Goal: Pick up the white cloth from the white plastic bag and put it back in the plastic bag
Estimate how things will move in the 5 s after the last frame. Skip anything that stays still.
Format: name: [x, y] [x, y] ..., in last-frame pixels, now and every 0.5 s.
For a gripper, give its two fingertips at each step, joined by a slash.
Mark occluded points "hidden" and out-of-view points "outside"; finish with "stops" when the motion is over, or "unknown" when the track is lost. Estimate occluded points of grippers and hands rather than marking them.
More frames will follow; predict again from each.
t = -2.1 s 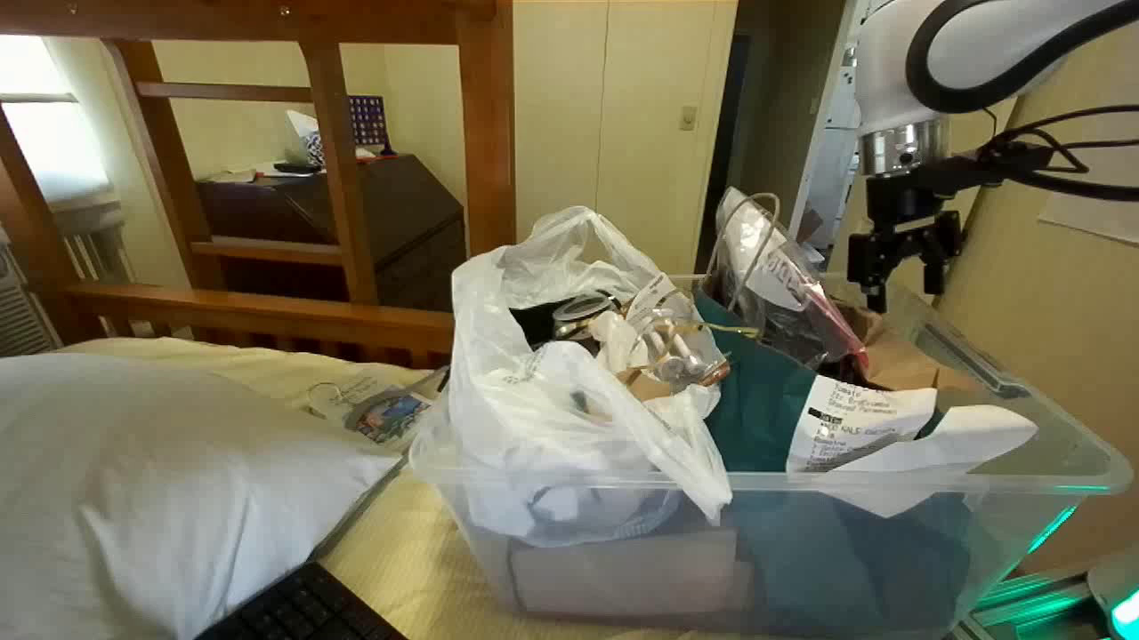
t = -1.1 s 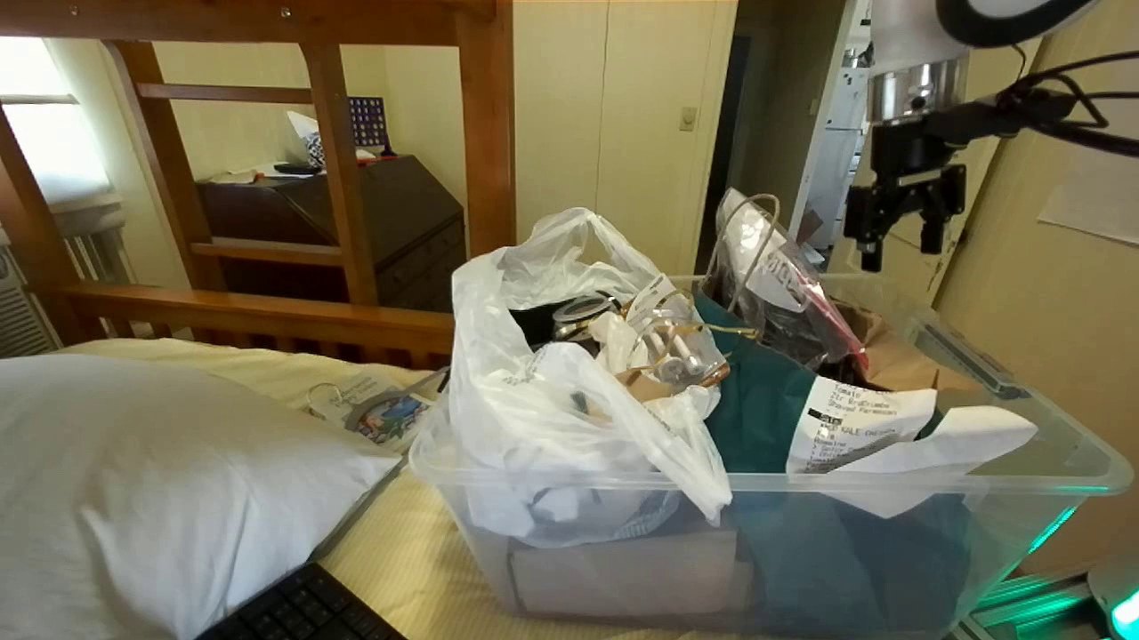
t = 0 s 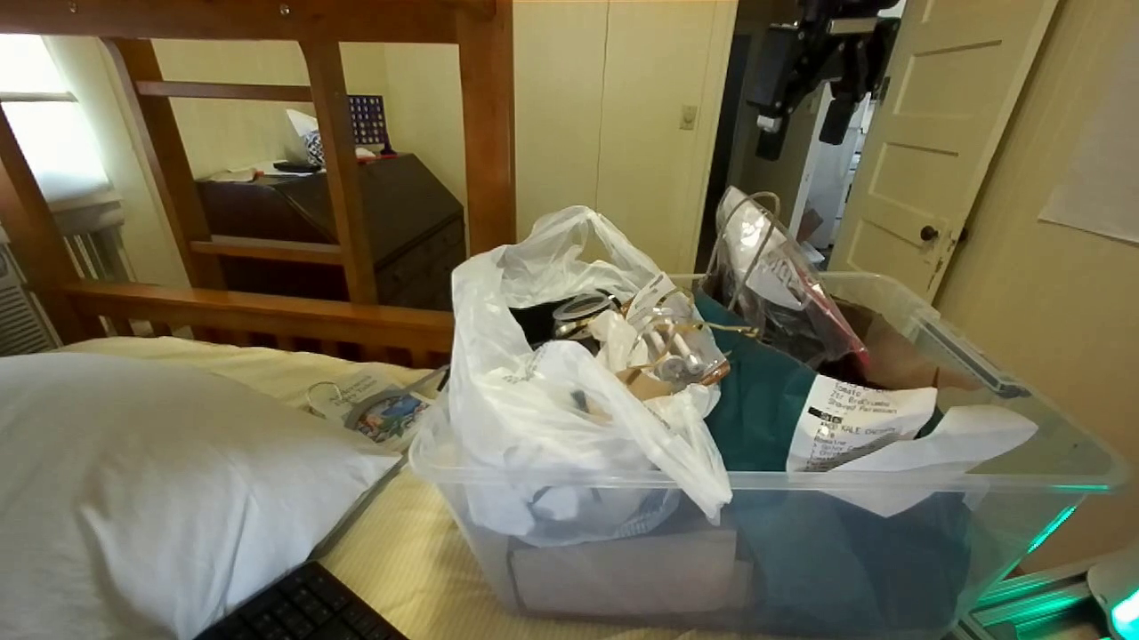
clear bag with loop handles: [783, 295] [783, 295] [783, 295] [780, 294] [778, 293] [779, 292] [780, 292] [803, 284] [815, 285] stops
gripper: [828, 141]/[769, 156] [812, 145]/[746, 155] [758, 189]/[681, 188] [701, 203]/[622, 200] [645, 242]/[568, 242] [637, 253]/[564, 256] [628, 294]/[565, 307] [658, 248]/[592, 261] [765, 123]/[696, 149] [675, 126]/[605, 140] [593, 245]/[527, 256]

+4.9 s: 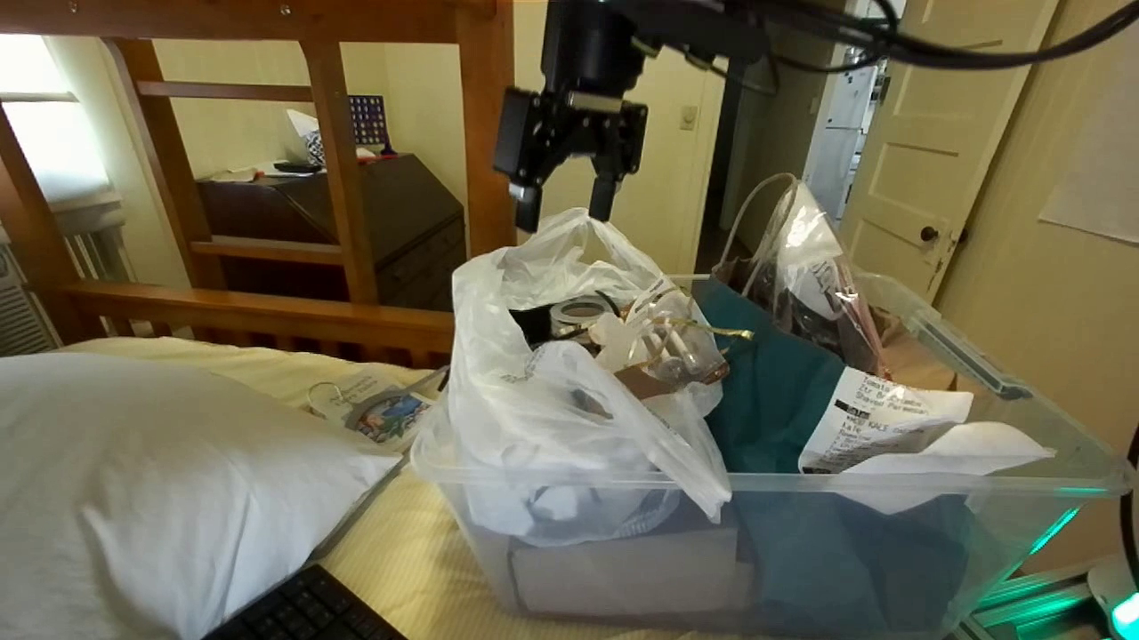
white cloth: hidden hidden hidden hidden hidden hidden [548, 299] [570, 277] [590, 257] [607, 244] [610, 255]
gripper: [597, 214]/[530, 223] [598, 303]/[542, 314] [591, 343]/[566, 349] [594, 367]/[563, 377] [573, 387]/[564, 390] [555, 354]/[551, 355] [554, 243]/[549, 242] [570, 196]/[566, 196] [601, 170]/[597, 170] [629, 152]/[625, 153] [635, 160]/[630, 161]

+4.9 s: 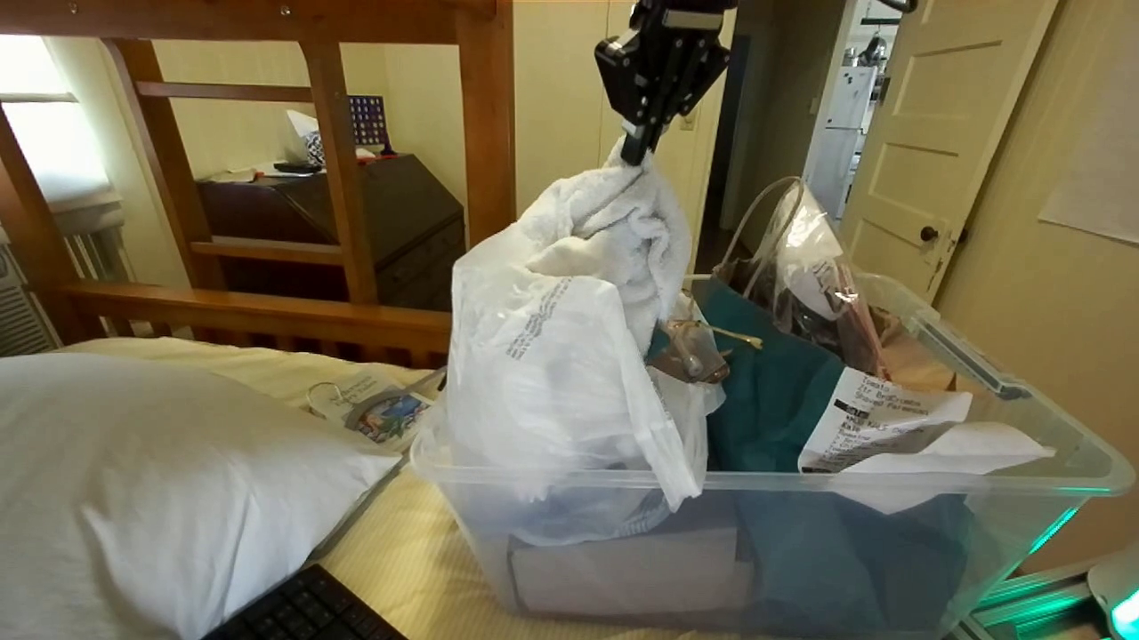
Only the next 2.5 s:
white cloth: [614, 247] [586, 305] hidden hidden hidden hidden
white plastic bag: [571, 375] [580, 383] [580, 392] [580, 400] [580, 399] [580, 391]
gripper: [636, 157]/[631, 158] [597, 240]/[593, 242] [565, 342]/[560, 343] [544, 402]/[540, 404] [545, 372]/[522, 382] [603, 241]/[547, 249]

